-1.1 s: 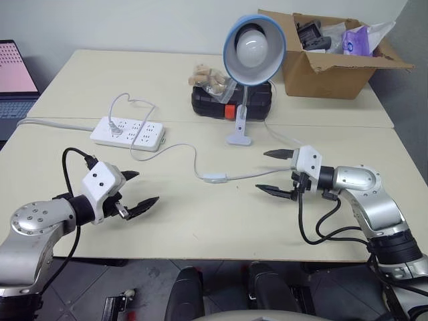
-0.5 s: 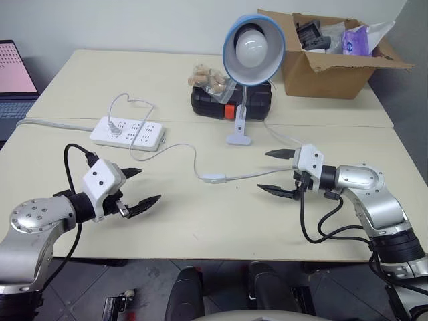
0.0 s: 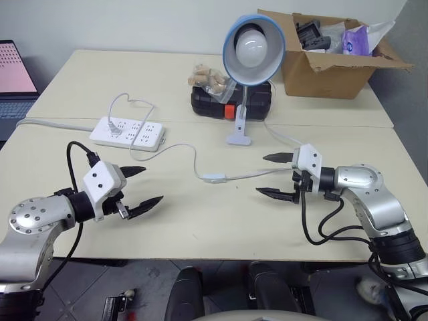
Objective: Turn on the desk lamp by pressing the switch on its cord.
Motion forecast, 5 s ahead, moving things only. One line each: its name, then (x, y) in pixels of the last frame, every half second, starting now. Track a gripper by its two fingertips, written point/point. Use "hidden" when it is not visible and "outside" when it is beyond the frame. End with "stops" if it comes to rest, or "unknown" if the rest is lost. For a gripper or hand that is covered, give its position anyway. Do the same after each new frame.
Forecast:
left gripper: (146, 169)/(164, 196) (154, 174)/(169, 202) (163, 181)/(177, 211) (166, 181)/(180, 210) (171, 176)/(185, 204) (192, 162)/(204, 194) (197, 165)/(206, 194) (200, 173)/(204, 188) (204, 174)/(207, 188) (207, 176)/(209, 192) (210, 177)/(212, 194)
right gripper: (262, 158)/(255, 189) (244, 161)/(238, 189) (221, 164)/(218, 191) (218, 169)/(216, 189) (217, 175)/(215, 183) (213, 175)/(212, 183) (213, 175)/(211, 184) stops

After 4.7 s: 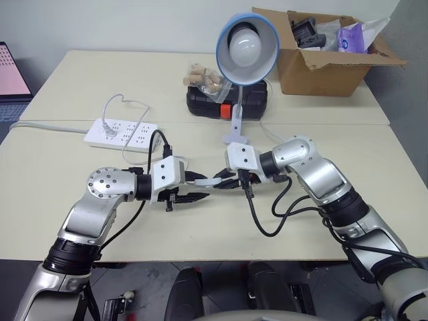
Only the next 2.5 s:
white inline cord switch: (208, 182) (208, 183) (210, 183) (209, 182) (215, 179) (219, 174)
left gripper: (208, 178)/(210, 194) (211, 177)/(214, 193) (212, 179)/(214, 190) (213, 176)/(215, 190) (188, 176)/(192, 200) (173, 177)/(183, 201)
right gripper: (213, 178)/(213, 187) (213, 179)/(213, 187) (214, 178)/(215, 187) (214, 178)/(214, 187) (220, 174)/(219, 182) (227, 165)/(227, 177)

